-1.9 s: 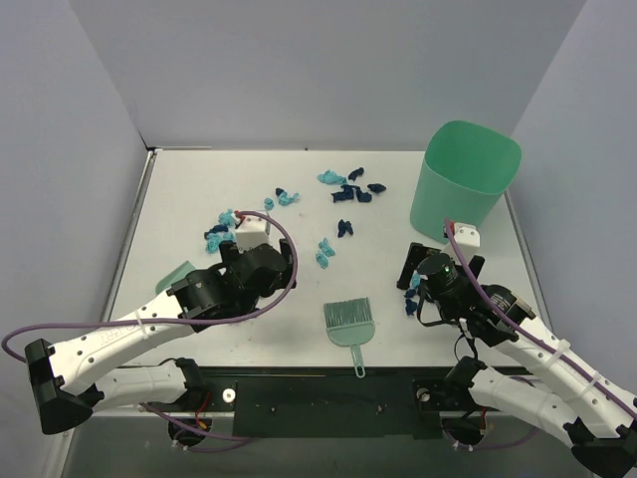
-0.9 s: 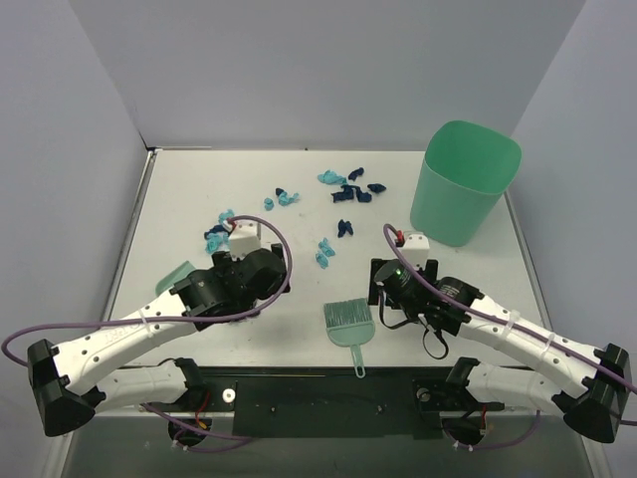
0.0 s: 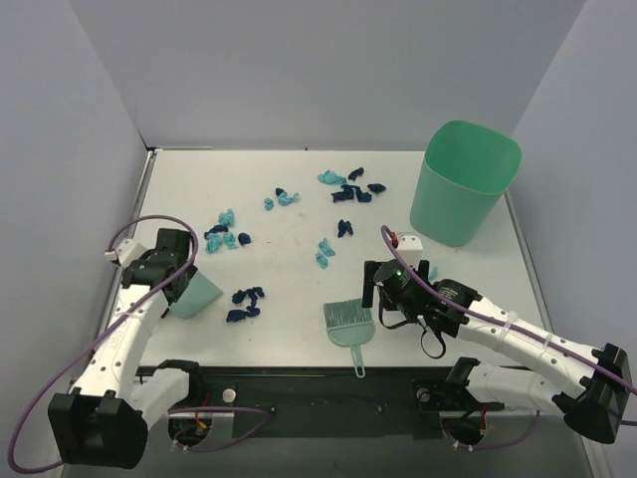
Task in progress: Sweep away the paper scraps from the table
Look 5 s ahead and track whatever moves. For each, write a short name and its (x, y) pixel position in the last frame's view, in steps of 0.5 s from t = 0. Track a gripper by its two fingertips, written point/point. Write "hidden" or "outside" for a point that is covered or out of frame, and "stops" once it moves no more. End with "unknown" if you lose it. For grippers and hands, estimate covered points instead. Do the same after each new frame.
green dustpan: (190, 294) (190, 294) (188, 294) (191, 291) (226, 279) (260, 266) (289, 255) stops
light blue paper scrap: (321, 259) (321, 259) (321, 259) (321, 259) (321, 259) (321, 259) (323, 260) (334, 268) stops
robot's left gripper: (161, 306)/(180, 278) (161, 328)/(173, 299) (167, 326)/(180, 302) (177, 314)/(177, 314) (227, 271)/(227, 271) (272, 269)/(272, 269) (282, 274)/(284, 269) (273, 275)/(292, 250) (256, 259)/(285, 245) (262, 279)/(290, 272) (276, 281)/(301, 277)
robot's right gripper: (366, 291)/(397, 290) (371, 292)/(403, 290) (372, 293)/(404, 291) (373, 291)/(405, 290) (377, 284)/(410, 284) (385, 284)/(419, 285) (384, 286)/(418, 287) (373, 285)/(405, 283) (361, 293)/(377, 291) (359, 305)/(369, 304) (361, 306)/(361, 306)

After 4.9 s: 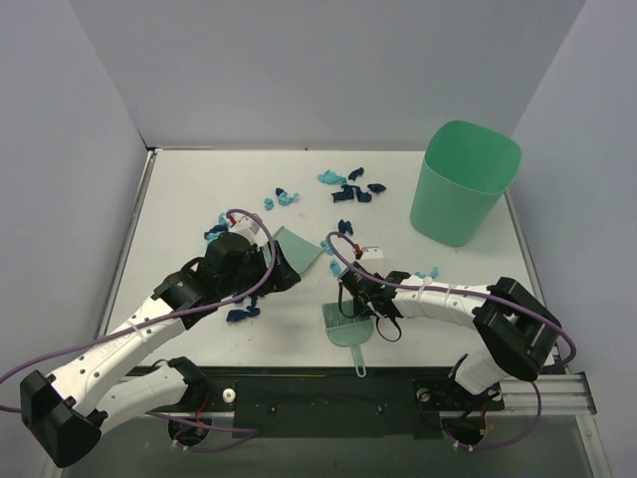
green hand brush: (349, 332) (344, 303) (339, 271) (337, 252) (338, 250) (340, 249) (343, 244) (328, 235) (315, 227) (316, 221) (318, 220)
robot's left gripper: (273, 281)/(299, 277) (281, 284)/(305, 283) (290, 278)/(312, 279) (304, 281)/(331, 295) (305, 270)/(333, 285) (311, 273)/(335, 287) (322, 280)/(323, 280) (304, 261)/(306, 262) (304, 274)/(305, 275) stops
robot's right gripper: (361, 306)/(362, 306) (358, 289)/(358, 289) (355, 249)/(355, 249) (351, 228)/(351, 228) (354, 229)/(354, 229) (356, 230)/(356, 230) (351, 228)/(359, 232) (360, 202)/(396, 212) (336, 224)/(363, 222) (325, 229)/(342, 226) (324, 226)/(328, 225)

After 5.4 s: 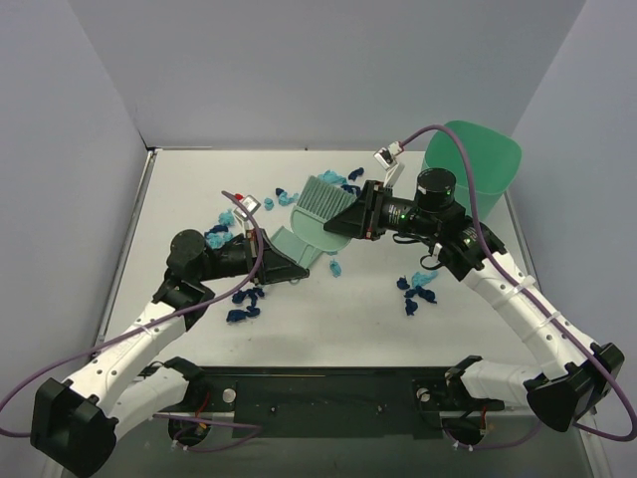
green hand brush: (320, 219) (321, 204) (324, 183) (314, 184) (305, 185) (302, 187) (301, 191) (275, 197) (216, 213) (190, 221) (188, 222)
robot's left gripper: (308, 271)/(308, 271) (306, 257)/(307, 256) (288, 230)/(288, 223) (279, 218)/(277, 210) (273, 217)/(272, 211) (269, 216)/(268, 210) (268, 212)/(267, 210) (255, 219)/(255, 217) (192, 221)/(194, 219) (175, 228)/(178, 226) (175, 227)/(178, 225)
robot's right gripper: (324, 226)/(327, 226) (325, 222)/(325, 222) (328, 184)/(328, 185) (314, 183)/(314, 183) (307, 188)/(307, 189) (304, 192)/(305, 192) (304, 195)/(304, 195) (323, 216)/(341, 228) (293, 252)/(315, 261) (266, 258)/(284, 269) (266, 267)/(283, 277)

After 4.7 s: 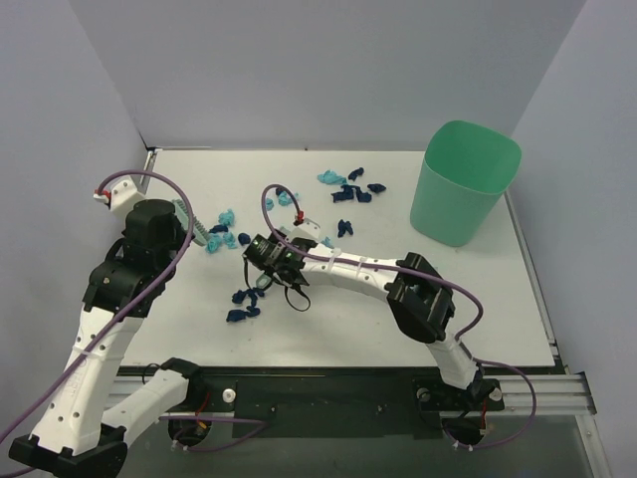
green hand brush: (188, 222) (188, 222) (189, 222) (193, 224) (198, 229) (207, 243) (210, 247) (211, 251) (213, 264) (223, 283) (232, 288)
green dustpan: (290, 255) (290, 255) (290, 255) (291, 256) (295, 268) (305, 305) (305, 305) (305, 306) (298, 311) (283, 331) (268, 326)
robot's left gripper: (175, 228)/(178, 226) (175, 227)/(178, 225) (176, 227)/(179, 225) (177, 227)/(180, 225) (189, 233)/(192, 231) (197, 244)/(200, 243) (201, 246)/(204, 246) (200, 247)/(203, 246) (209, 260)/(212, 260) (222, 272)/(225, 273) (236, 274)/(239, 276)
robot's right gripper: (265, 262)/(282, 272) (265, 265)/(281, 275) (262, 272)/(277, 280) (272, 280)/(278, 282) (308, 296)/(314, 295) (322, 333)/(327, 330) (329, 336)/(343, 327) (326, 333)/(333, 329) (322, 338)/(326, 335) (314, 354)/(317, 349) (298, 344)/(301, 339)

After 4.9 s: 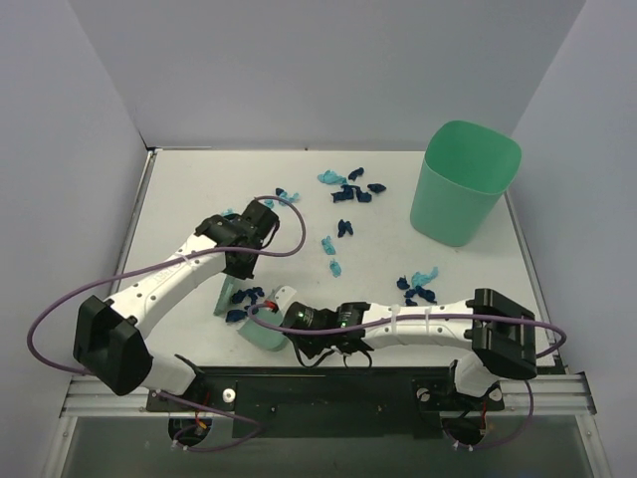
green hand brush: (229, 288) (245, 288) (252, 287) (245, 270) (225, 246) (218, 240) (225, 242) stops
green dustpan: (269, 327) (266, 323) (268, 312) (273, 299) (279, 275) (308, 225) (369, 171) (423, 140) (444, 130) (447, 127) (450, 126)
clump of dark blue paper scraps: (246, 305) (255, 310) (263, 311) (269, 307) (275, 283) (304, 230) (362, 173) (422, 146) (450, 142) stops
robot's left gripper: (233, 274)/(236, 275) (245, 276)/(248, 277) (250, 279)/(252, 280) (240, 268)/(243, 269) (202, 235)/(205, 234) (210, 241)/(213, 240) (215, 238)/(219, 238) stops
robot's right gripper: (301, 344)/(304, 340) (295, 338)/(298, 334) (294, 332)/(298, 328) (298, 324)/(302, 320) (303, 312)/(308, 308) (324, 259)/(329, 257) (366, 207)/(372, 208) (415, 174)/(420, 178) (430, 155)/(432, 160) (435, 147)/(434, 152) (439, 142)/(437, 147)

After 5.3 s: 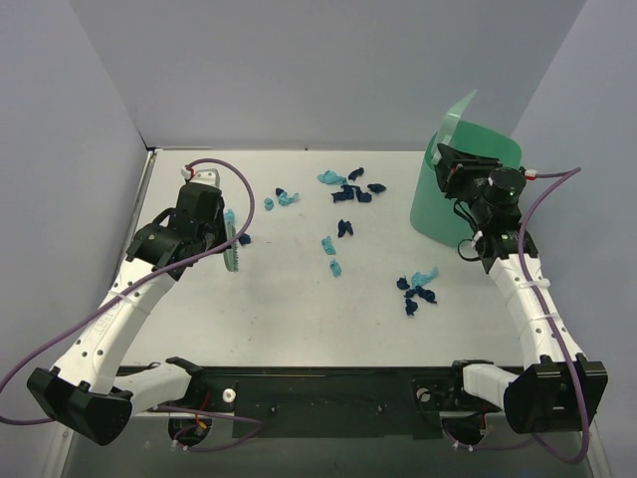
green hand brush: (229, 244) (232, 244) (230, 231) (211, 207) (218, 204) (226, 217) (238, 225) (245, 228) (253, 233) (259, 240) (254, 244)
green dustpan: (452, 126) (443, 98) (377, 142) (323, 237) (296, 269) (279, 272) (267, 267) (264, 263) (268, 268) (276, 264) (281, 259)
light blue paper scrap: (226, 217) (226, 217) (226, 217) (226, 217) (226, 217) (237, 220) (249, 226) hidden hidden hidden hidden
light blue paper scrap: hidden hidden hidden (229, 240) (229, 240) (232, 242) (239, 249) (240, 252) (253, 256) hidden (280, 267)
dark blue paper scrap: hidden hidden hidden (216, 231) (216, 231) (226, 232) (235, 239) (237, 242) (245, 250) hidden hidden
small dark blue paper scrap: (244, 239) (244, 239) (244, 239) (244, 239) (244, 239) (245, 239) (251, 241) (252, 243) (257, 246) hidden hidden
robot's left gripper: (218, 239)/(222, 239) (220, 239)/(223, 239) (222, 225)/(226, 225) (190, 196)/(193, 196) (210, 192)/(213, 193) (234, 207)/(236, 208) (249, 217)/(251, 219) (248, 221)/(250, 222) (254, 224)/(256, 226) (262, 234)/(265, 235) (255, 234)/(257, 235)
robot's right gripper: (439, 147)/(437, 152) (438, 134)/(436, 140) (369, 181)/(374, 184) (341, 265)/(347, 263) (318, 282)/(322, 279) (303, 282)/(307, 279) (292, 276)/(296, 273) (291, 276)/(295, 272) (292, 278)/(296, 275) (300, 282)/(304, 278) (305, 281)/(309, 277)

